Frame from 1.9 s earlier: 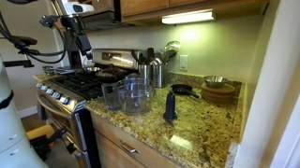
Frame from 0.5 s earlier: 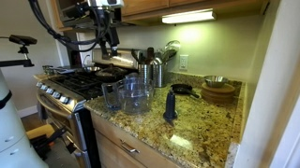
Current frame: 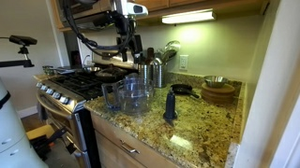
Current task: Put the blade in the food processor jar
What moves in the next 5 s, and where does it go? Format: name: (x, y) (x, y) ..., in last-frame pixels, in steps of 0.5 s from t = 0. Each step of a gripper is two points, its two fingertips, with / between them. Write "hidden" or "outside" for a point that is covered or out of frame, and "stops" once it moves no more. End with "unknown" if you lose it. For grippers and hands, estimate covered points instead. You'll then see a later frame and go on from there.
gripper: (137, 63)/(126, 62) (148, 70)/(138, 67) (150, 70)/(140, 67) (169, 76)/(158, 71) (180, 84)/(169, 80) (179, 91)/(169, 86) (173, 97)/(165, 90) (174, 98)/(166, 91) (174, 102)/(167, 94) (173, 102)/(169, 98) (174, 100)/(170, 97)

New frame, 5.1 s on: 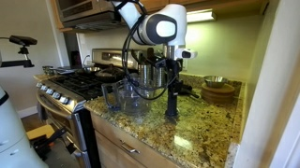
dark food processor blade: (172, 105) (165, 86) (157, 68) (146, 63) (133, 69) (131, 75) (134, 79) (136, 83) (137, 87) (138, 89) (139, 90)
gripper: (174, 99)/(171, 95) (176, 80)/(172, 77) (165, 55)/(160, 54) (144, 50)/(140, 50) (133, 58)/(128, 57) (134, 66)/(129, 65) (136, 72)/(132, 71) (139, 77)/(135, 75) (141, 81)/(136, 79) (141, 84)/(137, 82) (143, 86)/(139, 83)

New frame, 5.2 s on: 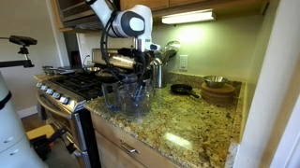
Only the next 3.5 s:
dark food processor blade: (139, 91) (139, 90) (137, 91) (137, 91) (136, 93) (135, 94) stops
gripper: (144, 86)/(140, 84) (143, 86)/(139, 83) (142, 85)/(137, 82) (142, 86)/(138, 83) (139, 86)/(135, 84) (139, 88)/(134, 85) (141, 86)/(133, 83) (138, 74)/(128, 71)

